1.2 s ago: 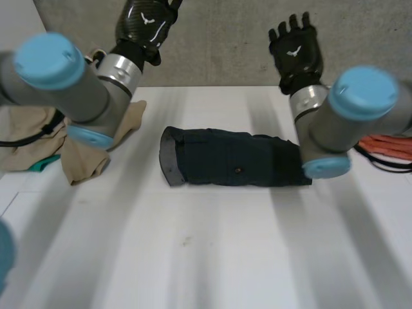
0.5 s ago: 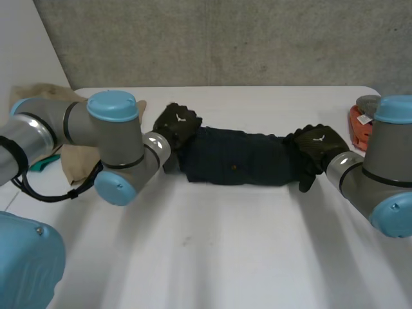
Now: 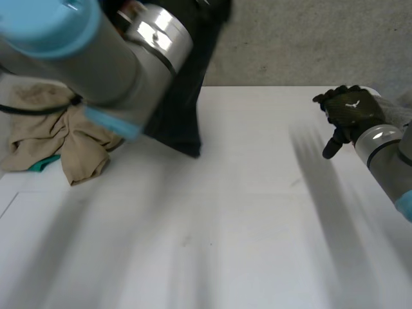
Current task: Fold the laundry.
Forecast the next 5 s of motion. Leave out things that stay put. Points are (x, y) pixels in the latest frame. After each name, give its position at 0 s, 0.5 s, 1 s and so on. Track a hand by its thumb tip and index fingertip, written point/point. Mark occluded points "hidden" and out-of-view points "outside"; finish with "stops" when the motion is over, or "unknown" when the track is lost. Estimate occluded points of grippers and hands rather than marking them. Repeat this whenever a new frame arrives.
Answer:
dark navy shorts: (173, 80) (194, 187) (187, 185) (203, 177) (243, 158) (243, 156) (239, 152) (225, 140) (237, 147) (203, 115) (203, 130)
left robot hand: outside (221, 135)/(254, 82) (134, 105)/(149, 61) (130, 112)/(140, 81) (160, 62)/(171, 2) (137, 92)/(149, 37) (123, 121)/(138, 75) (147, 148)/(171, 126) (156, 143)/(165, 124) (136, 37)/(145, 14) (153, 109)/(161, 87)
right robot hand: (326, 156)/(314, 100) (311, 168)/(298, 111) (243, 201)/(225, 154) (238, 177)/(228, 147) (320, 115)/(315, 80) (276, 170)/(270, 141) (243, 201)/(235, 175) (252, 132)/(241, 103) (282, 102)/(272, 75) (278, 79)/(272, 55) (266, 140)/(256, 114)

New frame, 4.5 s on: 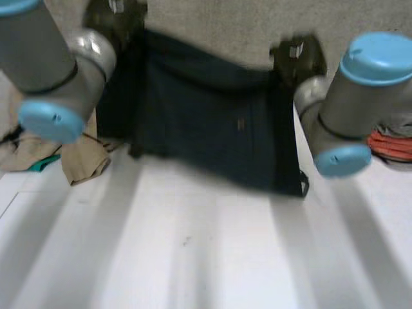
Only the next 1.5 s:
dark navy shorts: (203, 115) (203, 130) (202, 140) (200, 145)
left robot hand: (136, 37)/(145, 14) (153, 109)/(161, 87) (143, 156)/(153, 130) (122, 180)/(135, 149)
right robot hand: (278, 79)/(272, 55) (266, 140)/(256, 114) (266, 169)/(254, 144) (273, 175)/(261, 151)

